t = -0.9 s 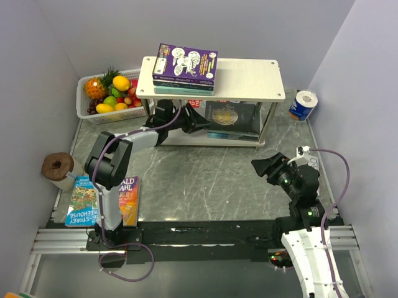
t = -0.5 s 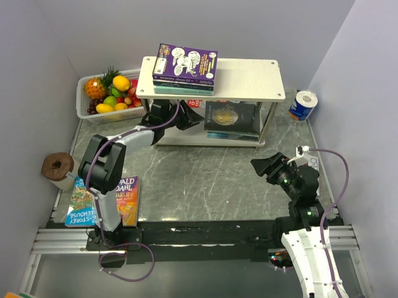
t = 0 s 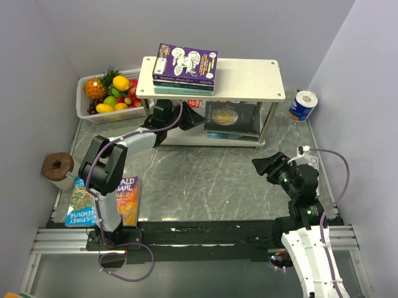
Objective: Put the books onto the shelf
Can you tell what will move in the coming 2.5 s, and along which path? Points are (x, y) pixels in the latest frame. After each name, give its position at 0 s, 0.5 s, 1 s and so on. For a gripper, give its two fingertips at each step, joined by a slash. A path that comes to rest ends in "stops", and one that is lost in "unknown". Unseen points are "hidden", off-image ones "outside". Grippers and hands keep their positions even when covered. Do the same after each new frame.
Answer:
robot's left gripper: (203, 122)/(206, 120) (206, 122)/(209, 120) (208, 119)/(211, 117) (209, 118)/(212, 116) (198, 136)/(202, 133) (182, 167)/(201, 163)
robot's right gripper: (253, 160)/(263, 165) (255, 158)/(264, 164) (255, 158)/(265, 164) (255, 158)/(265, 164) (256, 160)/(266, 165) (243, 168)/(255, 172)

